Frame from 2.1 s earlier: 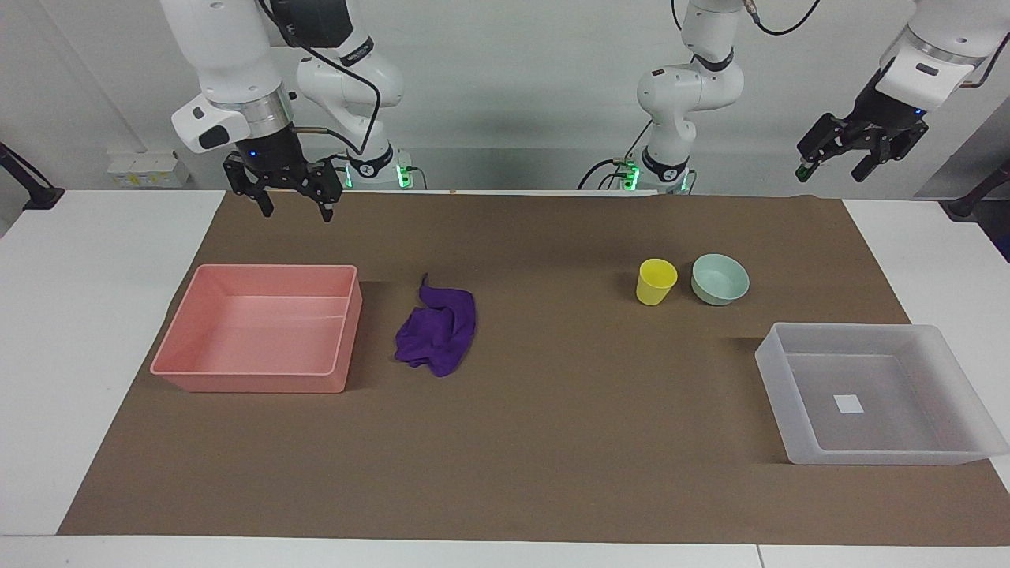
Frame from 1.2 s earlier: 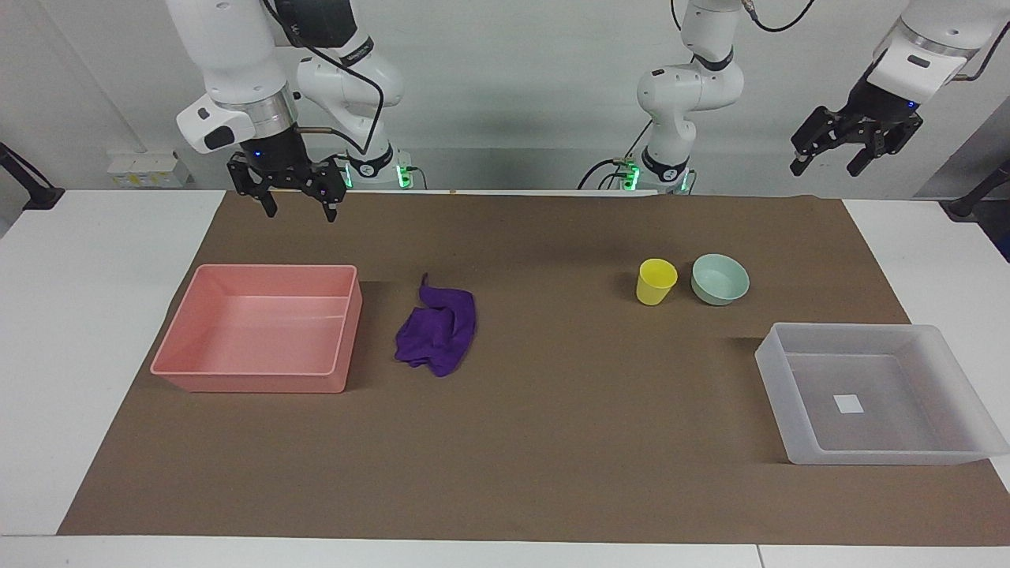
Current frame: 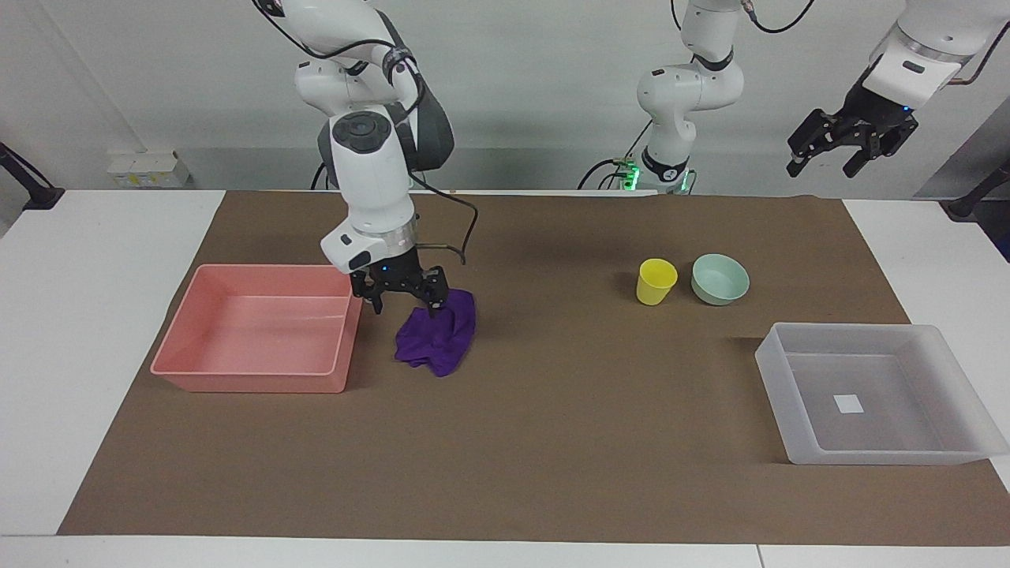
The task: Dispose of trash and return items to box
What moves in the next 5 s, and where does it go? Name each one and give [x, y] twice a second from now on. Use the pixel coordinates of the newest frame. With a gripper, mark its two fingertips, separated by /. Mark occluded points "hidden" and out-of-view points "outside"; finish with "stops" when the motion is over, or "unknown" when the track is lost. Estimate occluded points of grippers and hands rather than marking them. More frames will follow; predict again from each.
purple cloth: [436, 330] [436, 330] [436, 331] [432, 331] [413, 328] [364, 313] [298, 292] [294, 339] stops
pale green bowl: [720, 279] [720, 279] [720, 279] [720, 279] [720, 279] [749, 263] [802, 235] [893, 352] [896, 364] [847, 391] [844, 391]
robot's left gripper: [796, 171]/[848, 171] [779, 186]/[828, 185] [762, 215]/[804, 212] [728, 265]/[761, 263] [722, 275]/[735, 274] [748, 265]/[749, 264] [850, 248]/[851, 248] [906, 345]/[907, 345] [871, 376]/[872, 376] [873, 380]/[890, 374] [809, 322]/[845, 316]
robot's right gripper: [379, 307]/[428, 310] [395, 339]/[441, 341] [414, 346]/[456, 346] [426, 343]/[445, 344] [395, 324]/[398, 325] [325, 286]/[328, 287] [268, 291]/[271, 292] [261, 305]/[280, 312] [262, 261]/[311, 276] [285, 241]/[337, 253] [278, 238]/[332, 249]

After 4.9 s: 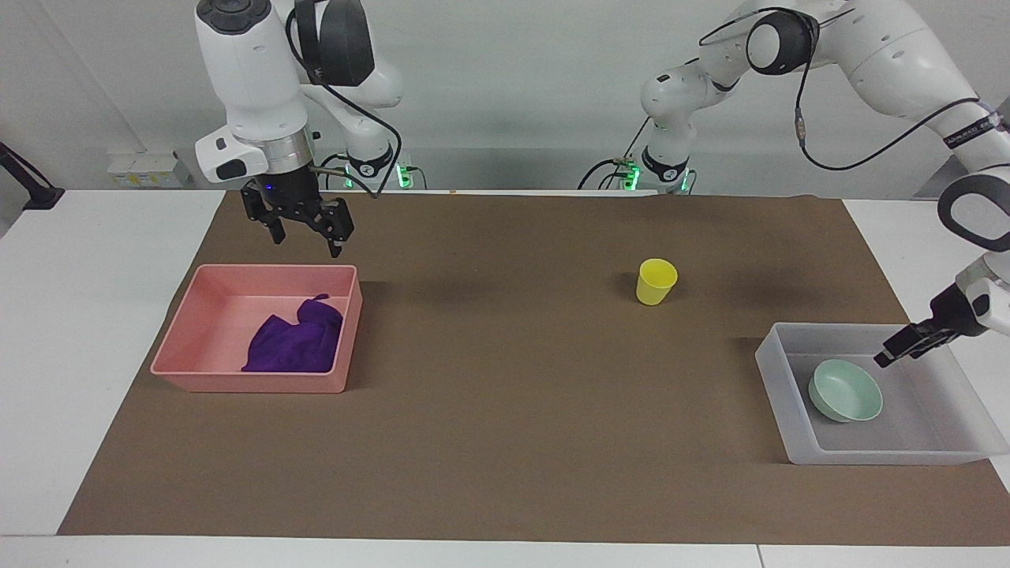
yellow cup: [655, 281] [655, 281] [655, 281] [655, 281] [661, 281] [720, 268] [871, 319] [851, 377] [846, 385] stops
robot's left gripper: [834, 327]/[870, 322] [656, 279]/[697, 278] [657, 268]/[696, 267] [656, 283]/[677, 282] [673, 284]/[674, 284] [735, 268]/[737, 268] [892, 319]/[893, 318] [855, 370]/[856, 370] [855, 373]/[865, 366] [871, 353]/[905, 336] [803, 247]/[851, 238]
robot's right gripper: [279, 239]/[332, 250] [276, 215]/[331, 226] [267, 199]/[321, 208] stops

